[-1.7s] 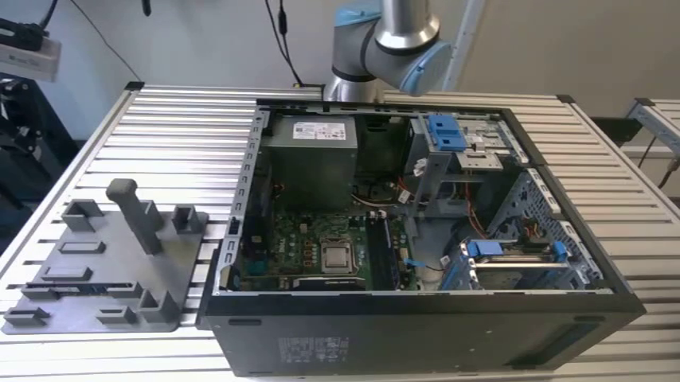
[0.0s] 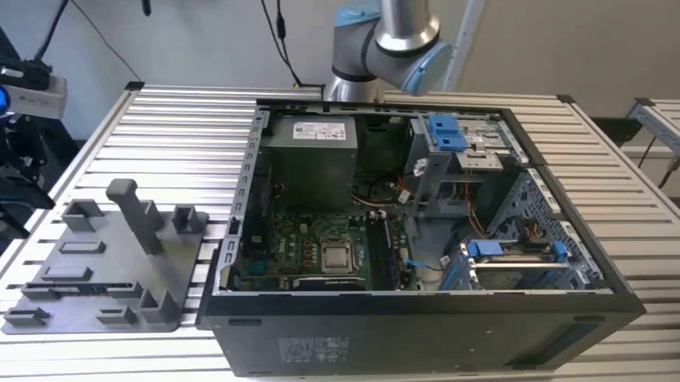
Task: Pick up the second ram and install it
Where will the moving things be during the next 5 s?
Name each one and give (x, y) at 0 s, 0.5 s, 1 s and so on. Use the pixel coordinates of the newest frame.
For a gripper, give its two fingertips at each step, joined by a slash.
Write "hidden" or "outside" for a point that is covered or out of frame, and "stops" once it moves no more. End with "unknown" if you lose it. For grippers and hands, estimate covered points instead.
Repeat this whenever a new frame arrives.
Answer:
gripper: (46, 211)/(25, 240) (46, 212)/(25, 240) (49, 216)/(29, 245) (52, 222)/(34, 250) (56, 226)/(38, 254) (59, 230)/(43, 258) (62, 235)/(46, 262) (66, 239)/(51, 266) (69, 243)/(54, 270) (71, 247)/(57, 274) (75, 251)/(61, 278)

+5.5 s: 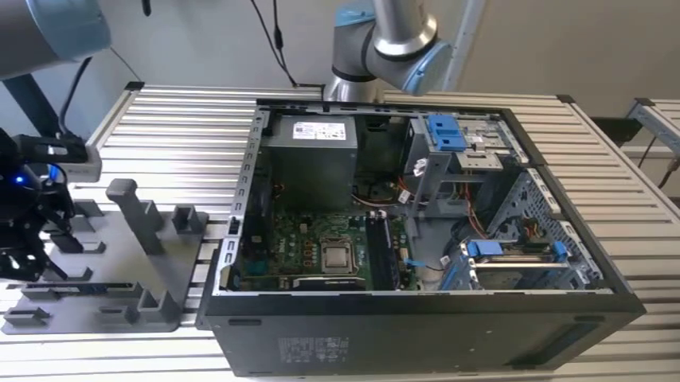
gripper: (77, 255)/(64, 281) (79, 258)/(68, 285) (81, 262)/(71, 288) (84, 265)/(74, 291) (86, 269)/(77, 294) (89, 272)/(80, 297) (88, 274)/(80, 299) (88, 274)/(79, 300) (88, 274)/(79, 300) (87, 280)/(81, 295) (86, 282)/(82, 293)

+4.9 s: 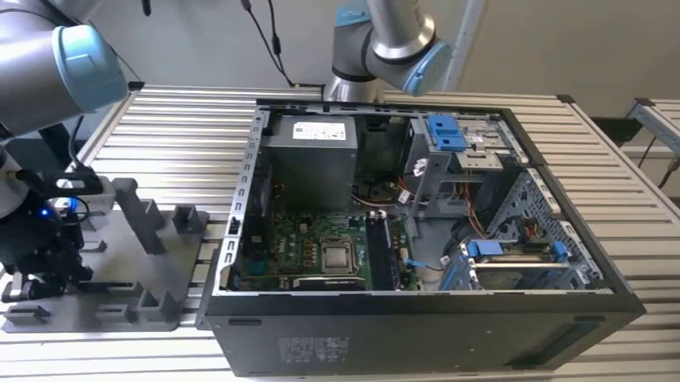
RAM stick: (81, 288) (81, 286) (82, 285) (83, 284) (84, 284) (83, 283) (81, 282) (79, 279) (78, 277) stops
gripper: (86, 282)/(82, 293) (85, 285)/(83, 289) (85, 285)/(84, 289) (85, 286)/(84, 289) (85, 286)/(84, 289) (85, 286)/(84, 288) (82, 283)/(81, 286) (80, 280)/(79, 283) (79, 278)/(78, 281) (77, 275)/(76, 278) (75, 274)/(74, 276)

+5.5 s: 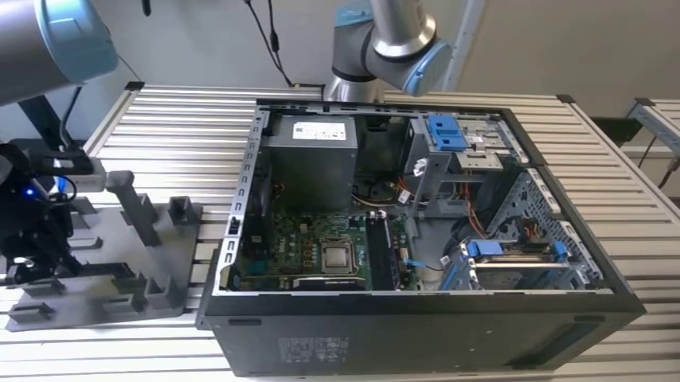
RAM stick: (72, 272) (72, 271) (71, 270) (70, 270) (69, 268) (68, 267) (67, 266) (66, 264) (64, 262) stops
gripper: (75, 273)/(74, 276) (74, 273)/(73, 276) (74, 272)/(72, 275) (73, 271)/(71, 274) (72, 270)/(70, 273) (71, 270)/(70, 273) (69, 269)/(68, 271) (67, 266)/(66, 269) (65, 264)/(64, 267) stops

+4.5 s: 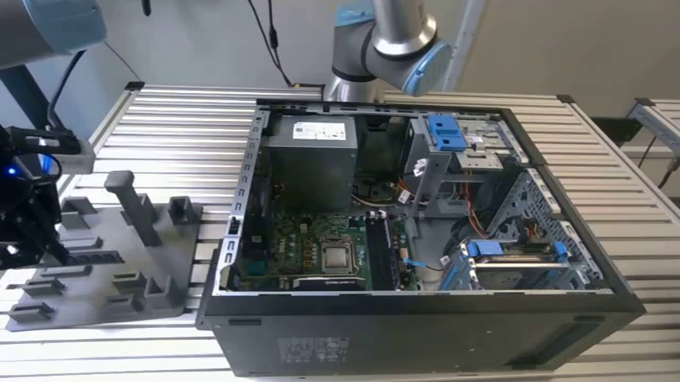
RAM stick: (62, 259) (62, 259) (60, 258) (58, 256) (55, 251) (53, 249) (52, 248) (50, 246) (48, 244) (46, 243) (44, 240)
gripper: (63, 263)/(62, 265) (63, 263)/(62, 265) (63, 263)/(62, 265) (59, 258)/(57, 261) (55, 254)/(53, 257) (52, 252)/(51, 255) (52, 252)/(51, 254) (50, 249)/(48, 252) (48, 247)/(46, 250) (46, 245)/(44, 248) (44, 243)/(42, 246)

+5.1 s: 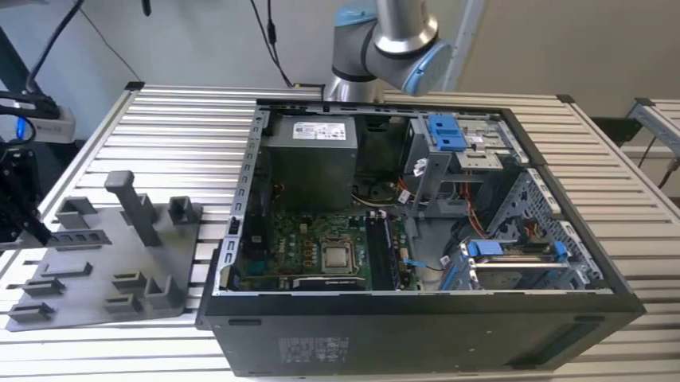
RAM stick: (44, 240) (41, 236) (38, 232) (37, 230) (36, 229) (35, 228) (34, 227) (33, 226) stops
gripper: (43, 243)/(42, 245) (39, 238)/(38, 241) (37, 236)/(35, 239) (34, 234)/(33, 237) (34, 233)/(32, 236) (33, 232)/(31, 235) (32, 231)/(30, 234) (30, 230)/(29, 233) (29, 228)/(27, 231) stops

